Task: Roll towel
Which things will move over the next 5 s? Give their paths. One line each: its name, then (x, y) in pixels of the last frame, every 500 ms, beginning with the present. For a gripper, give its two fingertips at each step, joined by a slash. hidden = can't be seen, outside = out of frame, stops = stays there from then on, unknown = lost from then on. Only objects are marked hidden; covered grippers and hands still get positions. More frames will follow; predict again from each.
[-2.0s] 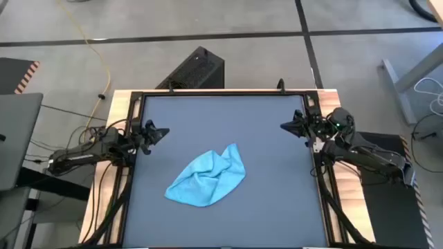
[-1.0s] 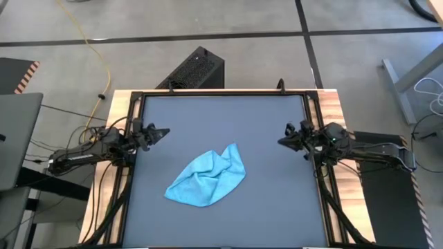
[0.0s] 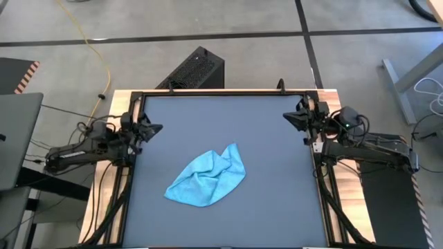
light blue towel: (208, 177) (208, 177) (208, 177) (208, 177) (208, 177) (208, 177) (208, 177) (209, 174) (209, 167) stops
robot's left gripper: (163, 126)/(163, 126) (197, 130)/(197, 130) (202, 151)/(202, 151) (209, 158)/(209, 158) (216, 169)/(216, 173) (207, 166)/(208, 172) (205, 164)/(206, 170) (204, 165)/(204, 165) (201, 150)/(201, 150) (201, 151)/(201, 151) (201, 150)/(201, 154)
robot's right gripper: (280, 114)/(280, 114) (271, 129)/(271, 128) (267, 131)/(268, 131) (266, 136)/(266, 136) (266, 142)/(267, 141) (266, 142)/(267, 141) (267, 142)/(267, 141) (264, 139)/(264, 138) (247, 143)/(247, 143) (243, 149)/(243, 148) (242, 146)/(242, 146)

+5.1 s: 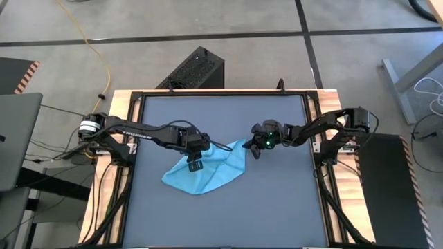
light blue towel: (208, 167) (208, 166) (208, 166) (208, 166) (208, 166) (208, 166) (208, 166) (208, 166) (209, 165) (217, 159) (218, 158)
robot's right gripper: (242, 146)/(242, 146) (244, 143)/(245, 142) (243, 141)/(243, 140) (242, 143)/(242, 143) (244, 146)/(245, 145) (244, 146)/(245, 145) (238, 143)/(238, 142) (242, 147)/(244, 145) (243, 145)/(247, 140) (251, 135)/(256, 130) (253, 134)/(260, 128)

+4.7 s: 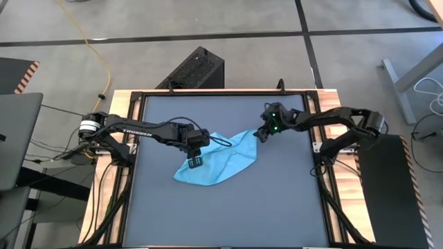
robot's left gripper: (199, 147)/(200, 151) (199, 147)/(200, 151) (199, 147)/(200, 151) (199, 147)/(200, 151) (203, 148)/(204, 151) (206, 153)/(208, 159) (208, 146)/(209, 153) (214, 145)/(215, 153) (214, 144)/(215, 149) (214, 142)/(215, 147) (217, 145)/(218, 150)

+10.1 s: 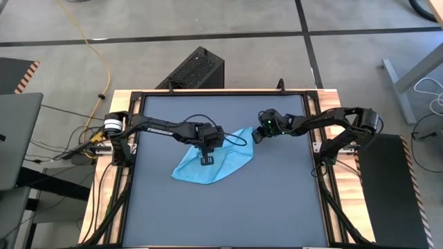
light blue towel: (213, 156) (214, 156) (213, 154) (211, 153) (210, 153) (210, 153) (210, 151) (211, 142) (214, 122) (218, 102) (219, 111)
robot's left gripper: (213, 147)/(213, 147) (215, 139)/(215, 139) (204, 132)/(204, 132) (192, 128)/(192, 128) (191, 126)/(191, 126) (191, 127)/(191, 127) (189, 124)/(189, 124) (188, 118)/(188, 118) (184, 100)/(184, 100) (179, 85)/(179, 85) (173, 87)/(173, 87)
robot's right gripper: (253, 132)/(255, 131) (253, 132)/(255, 131) (252, 131)/(254, 130) (251, 128)/(256, 126) (251, 127)/(257, 126) (245, 131)/(250, 129) (246, 133)/(248, 132) (251, 128)/(251, 128) (255, 108)/(255, 108) (258, 87)/(258, 86) (260, 86)/(260, 86)

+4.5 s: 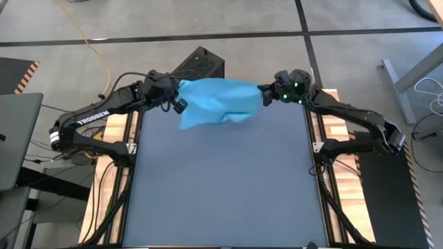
light blue towel: (218, 102) (219, 111) (220, 120) (221, 123) (225, 105) (226, 123) (225, 136) (224, 145) (224, 151) stops
robot's left gripper: (179, 85)/(179, 85) (173, 87)/(173, 87) (178, 112)/(178, 112) (182, 112)/(182, 112) (182, 89)/(182, 89) (182, 122)/(182, 122) (184, 140)/(184, 140) (182, 148)/(182, 148) (183, 144)/(183, 144) (185, 153)/(185, 153) (182, 151)/(182, 151)
robot's right gripper: (258, 87)/(258, 86) (260, 86)/(260, 86) (256, 107)/(256, 107) (258, 105)/(258, 105) (268, 89)/(268, 89) (265, 114)/(265, 114) (265, 132)/(265, 132) (262, 140)/(262, 140) (263, 143)/(263, 143) (263, 146)/(263, 146) (256, 141)/(256, 141)

